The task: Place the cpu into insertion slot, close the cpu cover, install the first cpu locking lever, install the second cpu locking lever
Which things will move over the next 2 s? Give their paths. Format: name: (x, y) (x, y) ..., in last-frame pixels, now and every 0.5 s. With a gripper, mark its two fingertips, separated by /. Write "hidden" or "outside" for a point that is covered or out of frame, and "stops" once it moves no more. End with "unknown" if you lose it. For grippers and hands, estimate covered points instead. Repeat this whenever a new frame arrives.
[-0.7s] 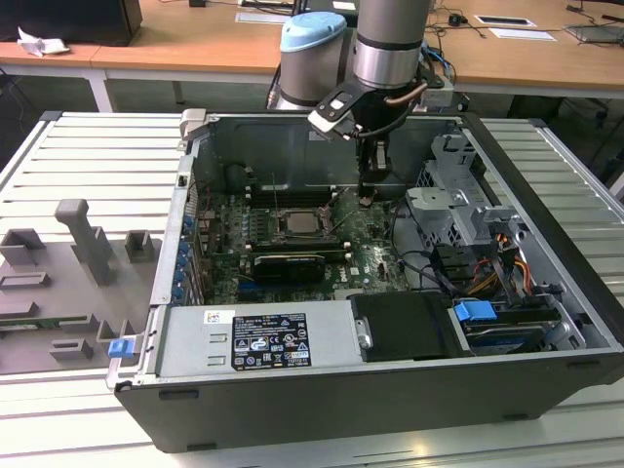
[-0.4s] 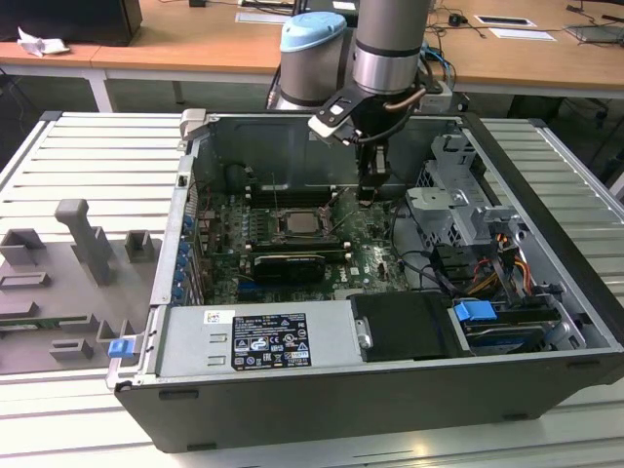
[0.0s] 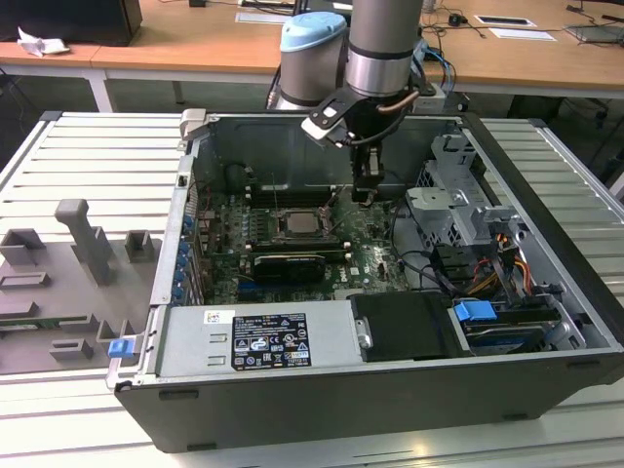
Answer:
metal CPU socket cover: (332, 205) (325, 204) (309, 216) (303, 221) (303, 223)
gripper: (358, 203)/(358, 203) (343, 204)/(343, 204) (333, 207)/(333, 207) (322, 213)/(322, 212) (316, 215)/(316, 215)

